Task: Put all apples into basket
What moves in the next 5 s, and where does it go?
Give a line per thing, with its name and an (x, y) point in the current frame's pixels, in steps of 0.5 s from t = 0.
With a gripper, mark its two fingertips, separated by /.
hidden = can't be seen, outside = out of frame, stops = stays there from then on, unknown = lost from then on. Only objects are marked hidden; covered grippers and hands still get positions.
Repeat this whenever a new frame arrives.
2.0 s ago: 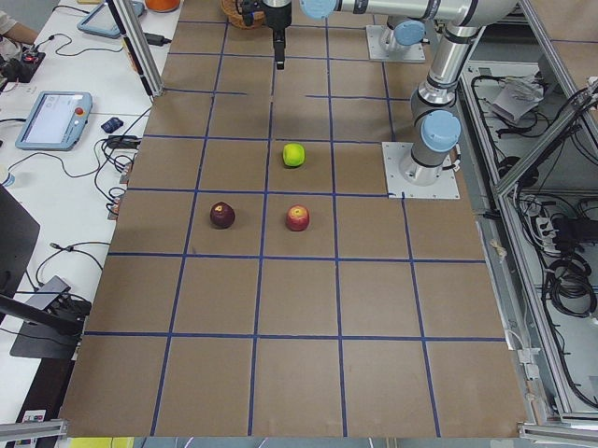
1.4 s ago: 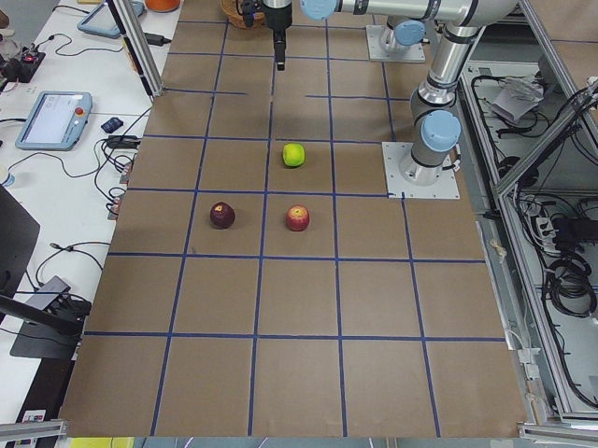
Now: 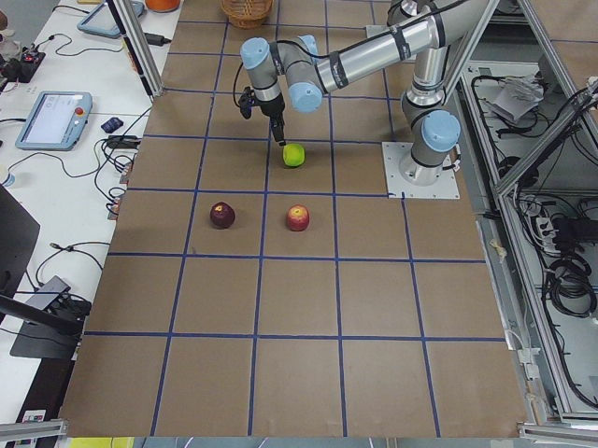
green apple: (293, 155) (293, 155) (293, 154) (287, 132) (281, 110) (275, 87) stops
robot's left gripper: (283, 144)/(282, 126) (291, 159)/(290, 141) (293, 164)/(293, 147) (284, 149)/(282, 133) (273, 107)/(268, 92) (277, 93)/(271, 79) (276, 93)/(270, 77) (260, 84)/(255, 66) (256, 118)/(258, 99) (270, 160)/(277, 139) (283, 208)/(292, 185)
robot's right gripper: outside outside outside outside outside outside outside (301, 5)/outside (287, 29)/(287, 19) (280, 58)/(281, 46) (275, 77)/(276, 65)

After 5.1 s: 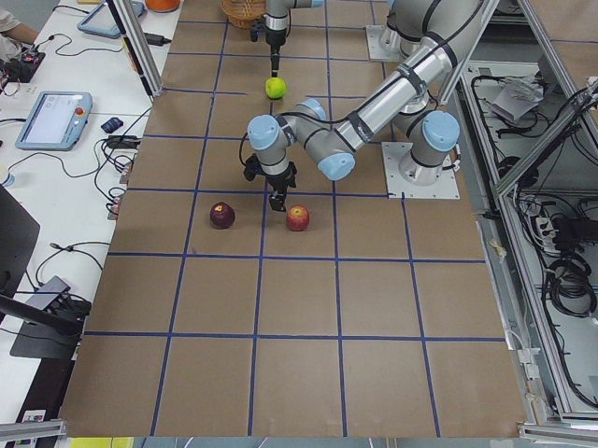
green apple: (275, 88) (275, 88) (274, 87) (274, 86) (274, 71) (274, 35) hidden hidden hidden hidden hidden
red-yellow apple: (297, 217) (297, 217) (291, 210) (285, 201) (275, 180) (263, 138) (263, 105) (266, 89) (269, 90) (270, 90) hidden
robot's left gripper: (285, 212)/(294, 190) (293, 223)/(302, 201) (294, 227)/(302, 206) (290, 222)/(296, 205) (269, 191)/(275, 175) (260, 142)/(261, 128) (262, 104)/(260, 91) (269, 96)/(265, 84) (275, 94)/(271, 79) (262, 90)/(259, 73) (236, 131)/(238, 111)
robot's right gripper: (275, 79)/(275, 66) (277, 86)/(275, 73) (278, 91)/(277, 79) (276, 96)/(275, 84) (274, 84)/(272, 73) (276, 32)/(275, 22) outside outside outside outside outside

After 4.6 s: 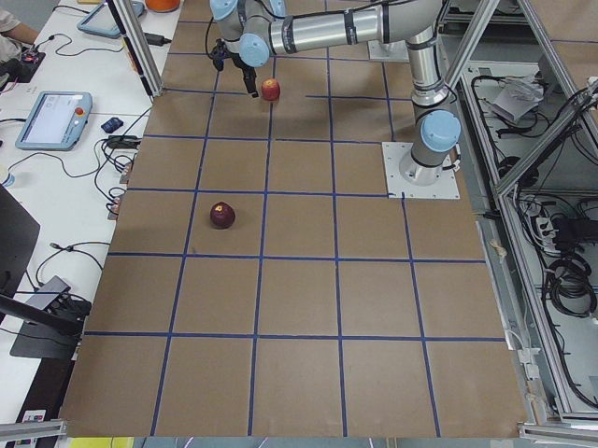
dark red apple: (222, 215) (222, 215) (222, 215) (222, 215) (222, 214) (223, 198) (226, 178) (233, 150) (240, 123) (246, 103) (252, 88)
robot's left gripper: (255, 99)/(254, 81) (227, 144)/(232, 124) (213, 192)/(224, 171) (214, 219)/(225, 197) (215, 225)/(226, 204) (215, 218)/(224, 200) (221, 178)/(228, 162) (232, 148)/(235, 132) (239, 129)/(239, 114) (243, 111)/(241, 98) (255, 92)/(252, 79)
robot's right gripper: outside outside outside outside (252, 10)/outside (256, 40)/(263, 28) (261, 73)/(269, 61) (268, 90)/(275, 78) (269, 96)/(276, 84) (262, 82)/(269, 73) (259, 25)/(266, 17)

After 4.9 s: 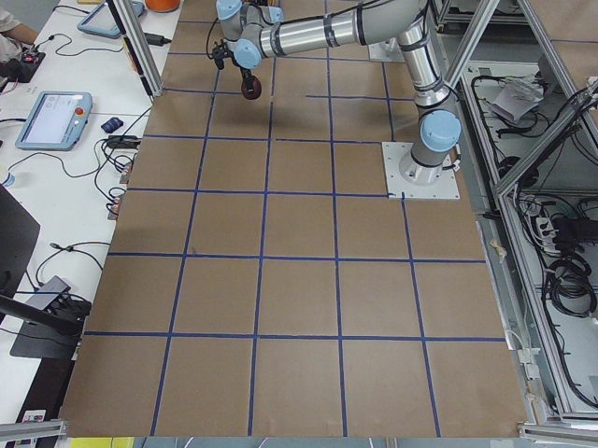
dark red apple: (251, 88) (259, 88) (266, 88) (274, 88) stops
robot's left gripper: (253, 94)/(250, 82) (270, 89)/(267, 78) (276, 93)/(273, 80) (276, 74)/(271, 60) (284, 56)/(281, 40) (293, 61)/(294, 43) (283, 71)/(287, 52) stops
robot's right gripper: (259, 32)/(266, 24) outside outside outside (257, 3)/outside (259, 2)/outside (260, 1)/outside (259, 25)/(266, 14) (264, 54)/(272, 42) (268, 76)/(277, 63) (270, 87)/(278, 75)

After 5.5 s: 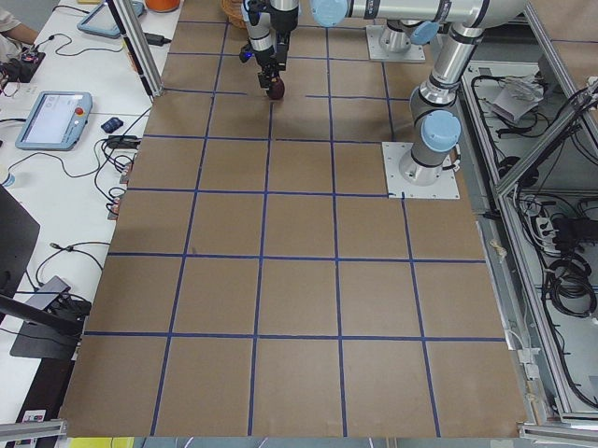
dark red apple: (275, 88) (272, 74) (270, 65) hidden hidden hidden hidden hidden hidden hidden hidden
robot's right gripper: (271, 96)/(279, 83) (274, 95)/(280, 84) (264, 59)/(273, 49) (260, 12)/(267, 1) outside (252, 7)/outside (251, 13)/(256, 2) (249, 18)/(254, 8) (250, 18)/(256, 6) (254, 4)/outside outside

